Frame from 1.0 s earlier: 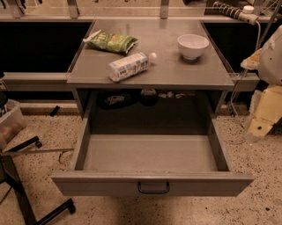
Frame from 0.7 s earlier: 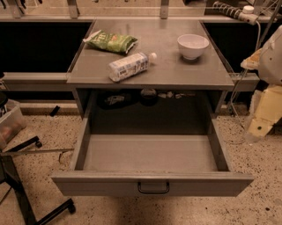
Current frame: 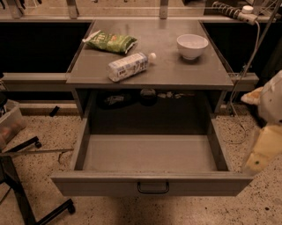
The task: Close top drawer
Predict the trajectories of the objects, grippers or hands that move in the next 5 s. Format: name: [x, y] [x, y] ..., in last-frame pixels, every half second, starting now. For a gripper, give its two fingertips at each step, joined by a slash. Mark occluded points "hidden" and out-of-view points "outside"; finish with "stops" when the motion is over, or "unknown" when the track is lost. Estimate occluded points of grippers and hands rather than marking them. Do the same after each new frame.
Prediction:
grey top drawer: [151, 140] [151, 140] [151, 140] [151, 140] [151, 140] [151, 140] [151, 138] [151, 134] [151, 127] [150, 121] [150, 112]
robot gripper: [241, 99]/[247, 173] [238, 132]/[247, 203] [234, 149]/[245, 216] [228, 166]/[243, 223] [217, 181]/[237, 223] [206, 192]/[226, 223] [192, 189]/[212, 223] [183, 182]/[201, 223] [180, 170]/[195, 223] [172, 156]/[186, 200] [167, 144]/[180, 185]

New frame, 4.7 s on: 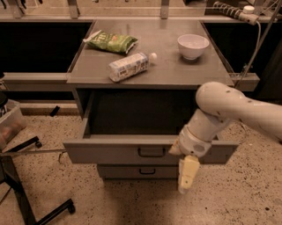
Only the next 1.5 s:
grey top drawer: [150, 118] [150, 109] [150, 101] [149, 99]
robot gripper: [169, 152]/[183, 192] [165, 141]/[179, 181] [162, 130]/[176, 170] [161, 120]/[173, 155]

